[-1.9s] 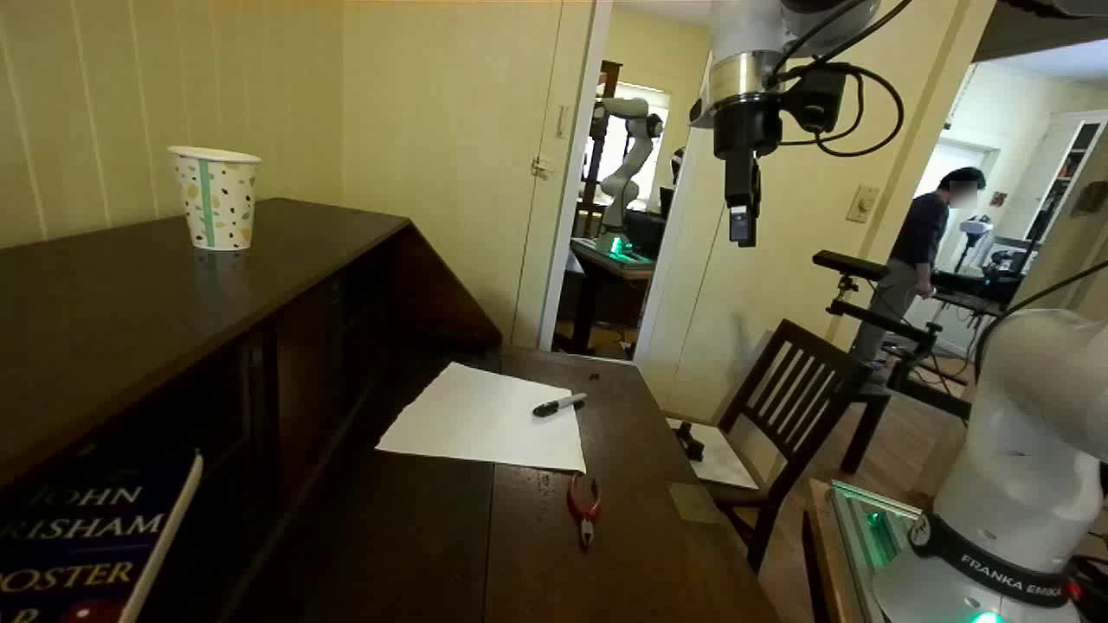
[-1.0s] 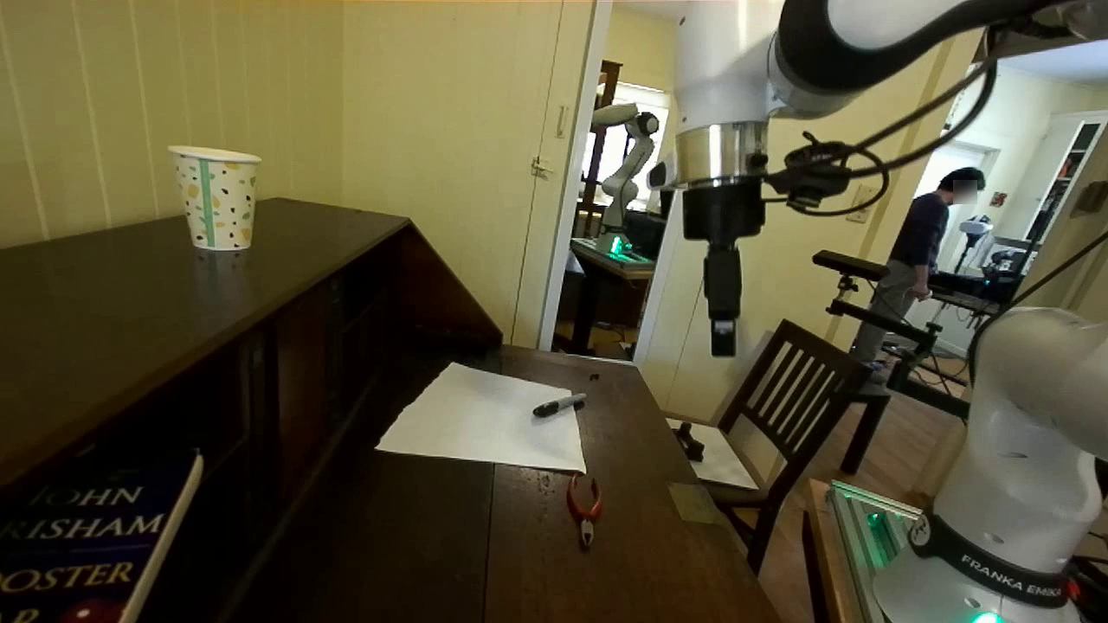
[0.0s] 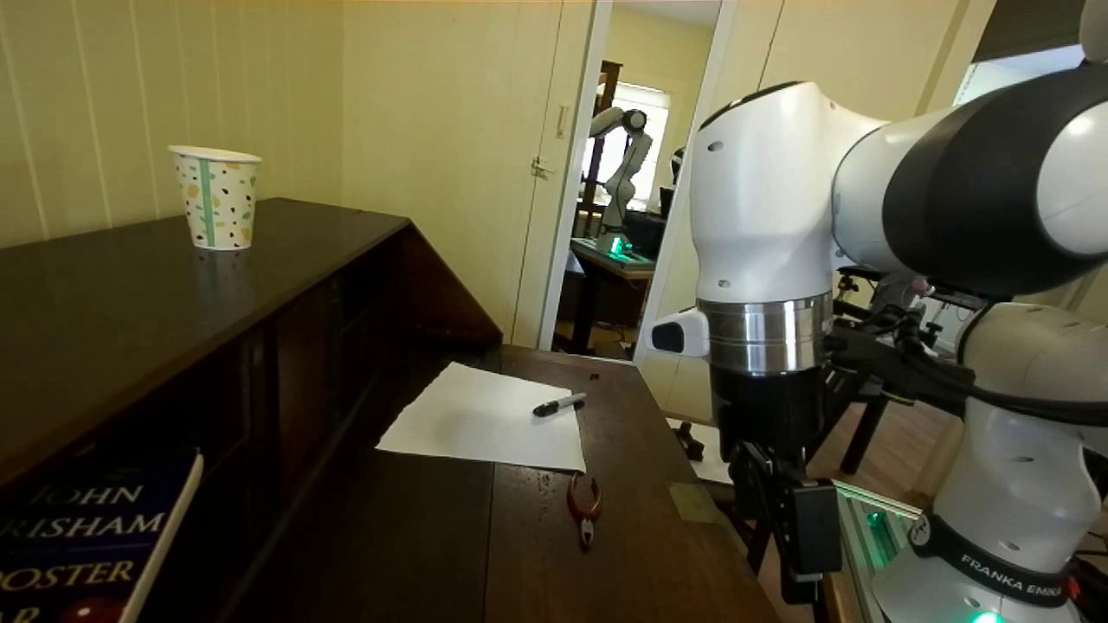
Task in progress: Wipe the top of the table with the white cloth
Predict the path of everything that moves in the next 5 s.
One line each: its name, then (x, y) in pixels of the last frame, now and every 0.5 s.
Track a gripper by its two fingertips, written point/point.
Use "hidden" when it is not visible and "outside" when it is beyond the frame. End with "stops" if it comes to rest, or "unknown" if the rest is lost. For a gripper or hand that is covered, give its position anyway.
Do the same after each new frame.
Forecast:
white cloth: hidden hidden hidden hidden hidden hidden hidden (462, 507) (378, 432) (303, 328) (278, 297)
gripper: (747, 516)/(790, 591) (693, 590)/outside outside outside outside outside outside (465, 585)/(465, 587) (365, 420)/(365, 421) (298, 294)/(299, 295) (288, 308)/(289, 310)

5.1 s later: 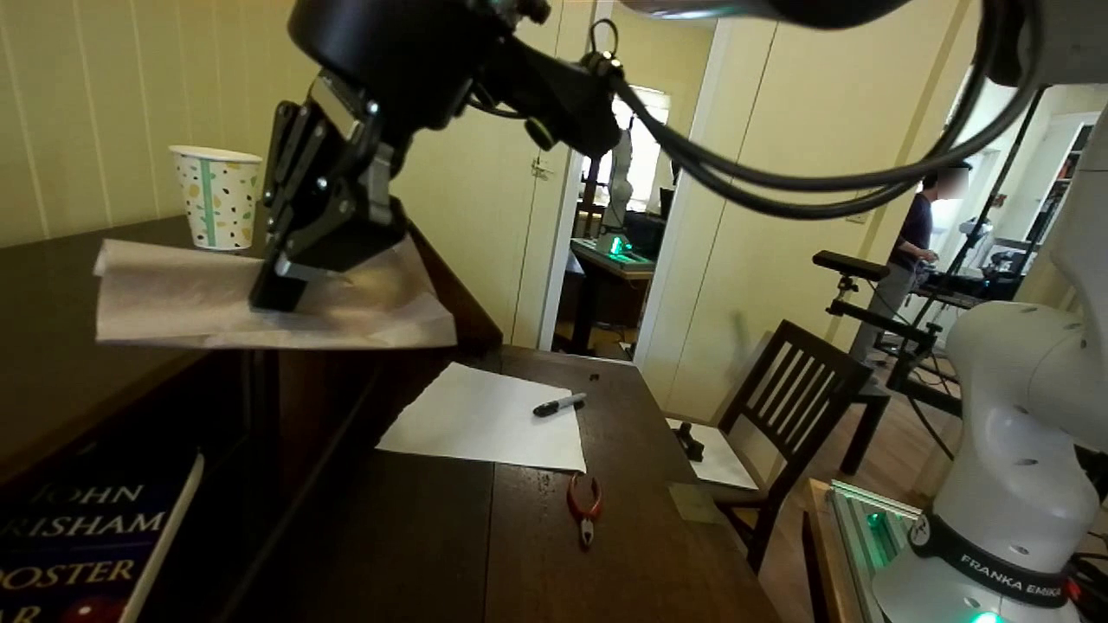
white cloth: (274, 298) (139, 320) (113, 308) (191, 282) (107, 316) (19, 391) (116, 308) (218, 271) (87, 331) (52, 384) (210, 282)
gripper: (269, 299)/(270, 300) (101, 313)/(101, 314) (73, 326)/(73, 327) (189, 288)/(188, 289) (89, 325)/(88, 326) outside (88, 326)/(87, 327) (215, 276)/(214, 277) (63, 349)/(61, 351) outside (192, 294)/(191, 295)

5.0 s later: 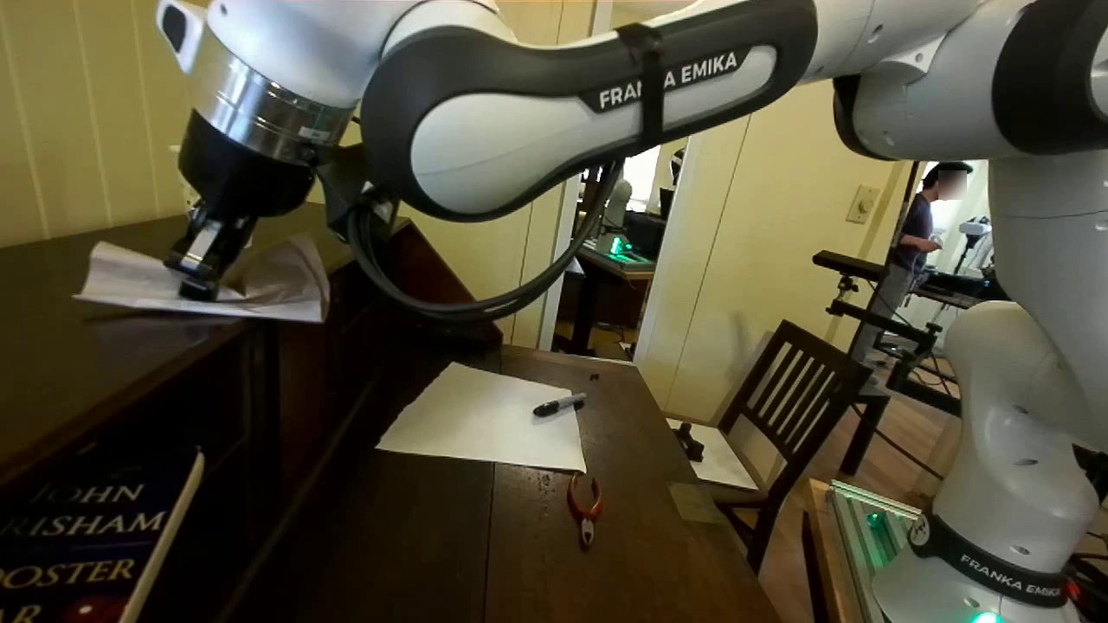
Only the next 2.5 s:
white cloth: (210, 282) (211, 238) (135, 272) (28, 340) (28, 356) (28, 369)
gripper: (192, 294)/(191, 295) (224, 256)/(224, 256) (62, 174)/(61, 175) outside outside outside

